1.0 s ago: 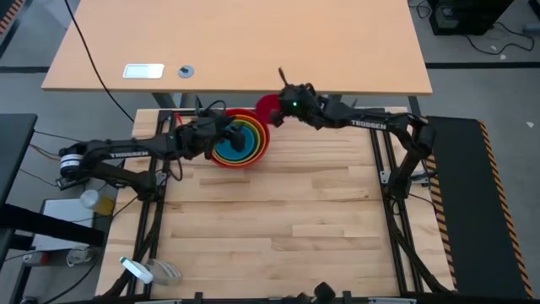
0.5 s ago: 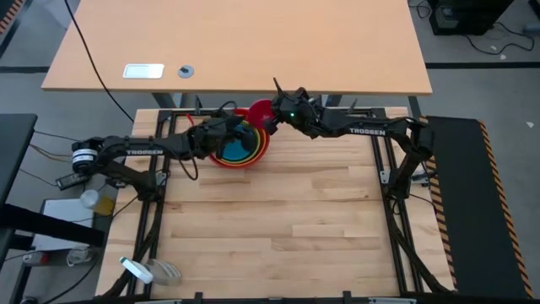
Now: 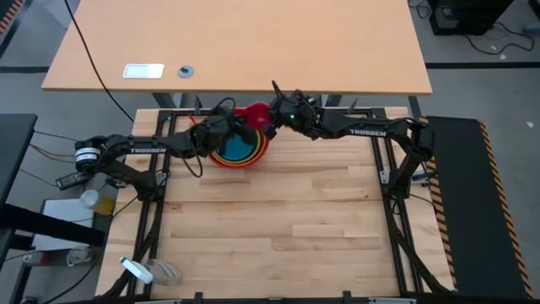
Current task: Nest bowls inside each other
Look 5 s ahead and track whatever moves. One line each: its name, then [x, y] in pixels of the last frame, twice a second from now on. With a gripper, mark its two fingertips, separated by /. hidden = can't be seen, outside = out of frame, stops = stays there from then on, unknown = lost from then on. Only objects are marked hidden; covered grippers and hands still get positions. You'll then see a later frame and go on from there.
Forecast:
small pink bowl: [257, 117] [251, 124] [243, 134] [234, 144] stops
robot's left gripper: [249, 116]/[250, 116] [239, 119]/[239, 119] [224, 134]/[225, 134] [220, 135]/[228, 138] [217, 132]/[224, 137] [233, 152]/[237, 156] [239, 143]/[244, 147] [224, 135]/[228, 139] [211, 138]/[213, 140] [201, 138]/[203, 141] [206, 144]/[207, 146]
robot's right gripper: [266, 110]/[268, 107] [264, 116]/[272, 107] [265, 114]/[272, 104] [267, 115]/[275, 106] [278, 112]/[285, 105] [279, 117]/[285, 110] [278, 119]/[284, 113] [298, 109]/[303, 102] [329, 115]/[332, 110] [343, 125]/[343, 122] [346, 133]/[346, 131]

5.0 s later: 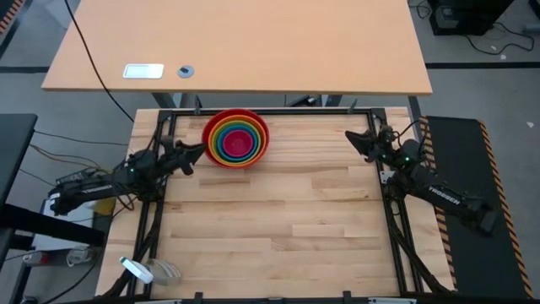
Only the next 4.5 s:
robot's left gripper: [206, 144]/[207, 146] [210, 151]/[210, 151] [212, 157]/[212, 157] stops
robot's right gripper: [346, 133]/[346, 131] [343, 139]/[343, 138] [342, 142]/[342, 140] [340, 148]/[340, 146] stops

